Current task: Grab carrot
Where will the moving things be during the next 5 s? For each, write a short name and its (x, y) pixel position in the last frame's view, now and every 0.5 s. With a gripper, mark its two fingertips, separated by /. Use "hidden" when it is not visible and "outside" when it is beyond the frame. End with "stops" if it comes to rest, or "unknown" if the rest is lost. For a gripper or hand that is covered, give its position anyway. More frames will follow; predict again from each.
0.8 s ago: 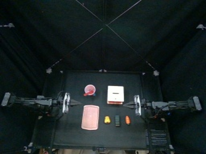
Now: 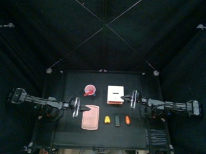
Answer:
robot's left gripper: (89, 110)/(89, 110) (98, 107)/(97, 113) (101, 108)/(100, 115) (102, 108)/(101, 115) (100, 105)/(100, 112) (97, 105)/(96, 112) (96, 106)/(95, 114) (95, 106)/(95, 114) (95, 107)/(95, 114) stops
robot's right gripper: (122, 98)/(122, 98) (121, 95)/(121, 95) (121, 95)/(121, 95) (121, 102)/(121, 102) (127, 108)/(127, 108) (129, 117)/(129, 117) (127, 118)/(129, 117) (125, 121)/(130, 118) (125, 123)/(131, 120) stops

